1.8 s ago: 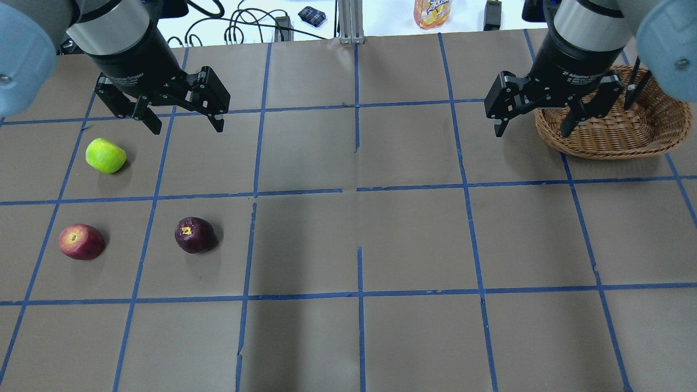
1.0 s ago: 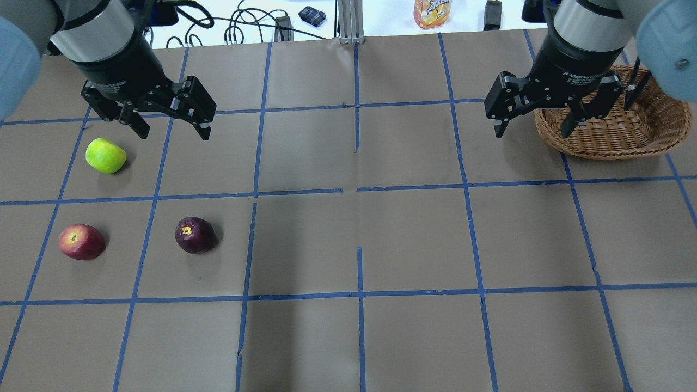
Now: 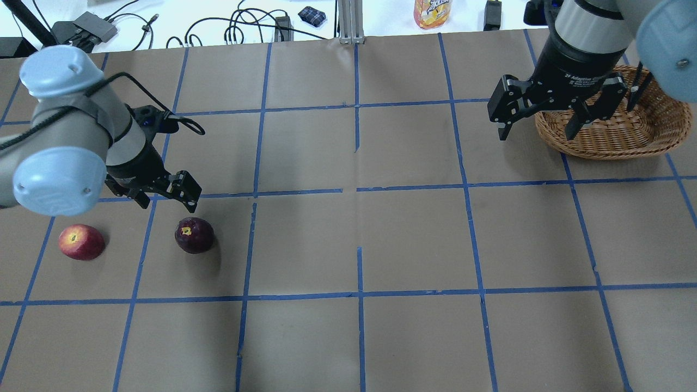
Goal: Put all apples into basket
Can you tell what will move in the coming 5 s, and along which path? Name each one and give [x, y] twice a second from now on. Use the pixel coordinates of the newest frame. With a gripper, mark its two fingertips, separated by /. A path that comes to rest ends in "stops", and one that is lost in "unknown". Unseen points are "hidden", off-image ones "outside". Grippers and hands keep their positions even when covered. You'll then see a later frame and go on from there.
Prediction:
dark purple apple: [195, 235] [194, 233] [193, 231] [206, 211] [282, 189] [344, 182] [355, 181] stops
robot's left gripper: [150, 204]/[193, 207] [165, 234]/[205, 237] [175, 236]/[206, 238] [182, 215]/[213, 213] [267, 192]/[296, 179] [334, 189]/[361, 174] [335, 189]/[369, 169] [285, 162]/[325, 146] [157, 172]/[203, 172] [71, 212]/[113, 215] [47, 238]/[85, 246]
robot's right gripper: [503, 136]/[564, 135] [501, 137]/[561, 137] [501, 138]/[561, 138] [502, 139]/[563, 138] [503, 139]/[563, 139] [503, 140]/[564, 139] [501, 140]/[562, 140] [492, 147]/[550, 147] [451, 151]/[504, 156] [384, 158]/[431, 164] [355, 173]/[398, 177]

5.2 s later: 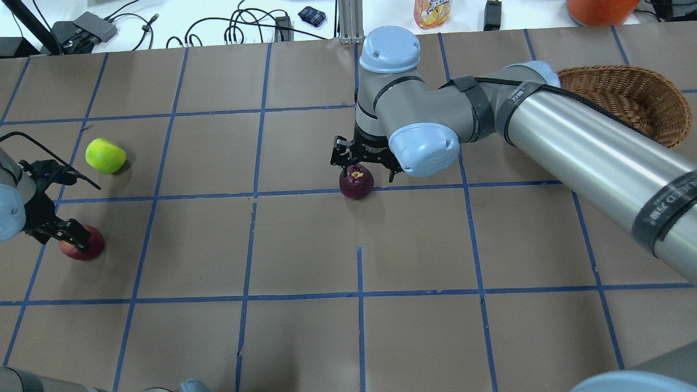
dark purple apple: [356, 181] [356, 181] [353, 182] [347, 179] [395, 129] [500, 97] [592, 91] [625, 96] [648, 104] [649, 117] [648, 130]
red apple: [82, 242] [82, 242] [80, 239] [93, 220] [154, 194] [254, 177] [332, 174] [344, 182] [353, 187] stops
robot's left gripper: [49, 241]/[86, 249] [61, 237]/[96, 244] [67, 235]/[97, 240] [78, 218]/[109, 221] [135, 195]/[169, 190] [239, 176]/[270, 163] [328, 184]/[354, 167] [335, 195]/[368, 178] [237, 175]/[279, 163] [111, 167]/[154, 166] [73, 155]/[110, 164]
robot's right gripper: [349, 174]/[390, 179] [342, 177]/[381, 181] [337, 182]/[374, 186] [334, 180]/[365, 184] [376, 126]/[408, 133] [489, 94]/[524, 96] [593, 92]/[629, 88] [633, 98]/[668, 92] [637, 107]/[669, 102] [637, 108]/[679, 101] [597, 93]/[640, 87]

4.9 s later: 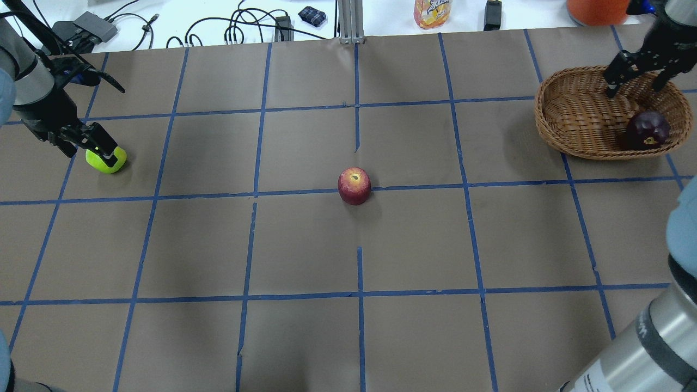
red apple: [354, 186] [354, 186] [354, 186] [354, 186] [354, 186] [354, 186] [352, 186] [353, 180] [394, 143] [495, 106] [589, 106]
green apple: [106, 156] [106, 156] [106, 156] [106, 156] [106, 153] [106, 150] [104, 153] [106, 156] [140, 171] [225, 186] [324, 187]
robot's left gripper: [75, 157]/[113, 165] [62, 165]/[91, 183] [75, 157]/[99, 179] [85, 151]/[109, 174] [94, 149]/[117, 171] [89, 139]/[113, 162] [95, 136]/[117, 157] [98, 143]/[120, 158] [123, 161]/[150, 165] [215, 179]/[247, 172] [307, 185]/[339, 173]
robot's right gripper: [610, 95]/[653, 88] [482, 95]/[525, 94] [394, 126]/[437, 128] [356, 158]/[396, 165] [340, 171]/[379, 179] [333, 178]/[370, 186] [334, 183]/[372, 191] [337, 181]/[367, 187] [369, 136]/[401, 144] [489, 99]/[525, 105] [574, 106]/[609, 105]

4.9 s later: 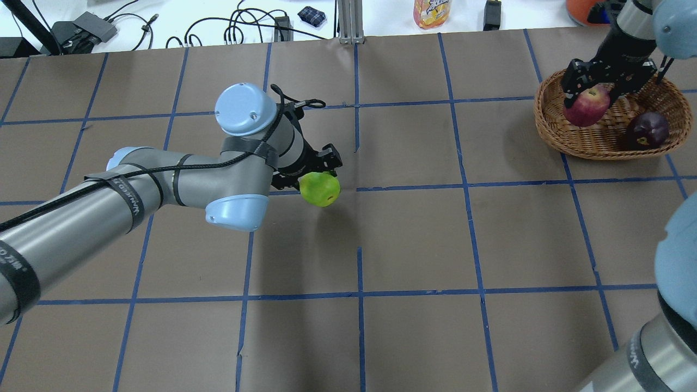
red apple: [586, 106] [603, 110] [608, 119] [611, 122] [611, 122] [611, 122] hidden hidden hidden [611, 122] [611, 122]
green apple: [319, 187] [355, 185] [375, 177] [382, 173] stops
robot's left gripper: [299, 185]/[331, 173] [335, 185]/[365, 171] [333, 181]/[368, 164] [301, 164]/[343, 150] [208, 164]/[261, 163] [158, 153]/[214, 158] [171, 135]/[226, 136] [173, 129]/[227, 130] stops
robot's right gripper: [568, 105]/[604, 105] [588, 112]/[622, 108] [592, 120]/[624, 116] [592, 117]/[632, 111] [565, 97]/[608, 92] [453, 100]/[496, 101] [384, 136]/[425, 134] [366, 159]/[406, 155] [364, 168]/[403, 163] [364, 169]/[401, 164] [364, 174]/[401, 170]

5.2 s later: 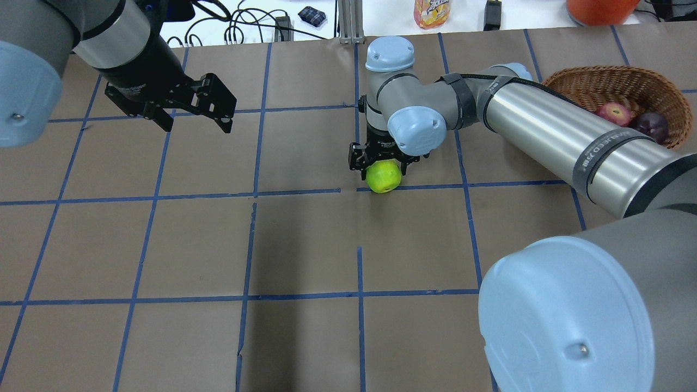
green apple: [383, 175] [399, 154] [437, 112] [510, 89] [571, 95] [586, 106] [576, 117] [573, 125] stops
robot's right gripper: [366, 178]/[402, 173] [368, 169]/[402, 165] [416, 114]/[454, 113] [510, 81]/[550, 76] [570, 96]/[605, 91] [572, 110]/[605, 106] [576, 109]/[613, 105] [580, 88]/[622, 83] [527, 80]/[580, 73] [497, 116]/[555, 112] [482, 129]/[540, 127]

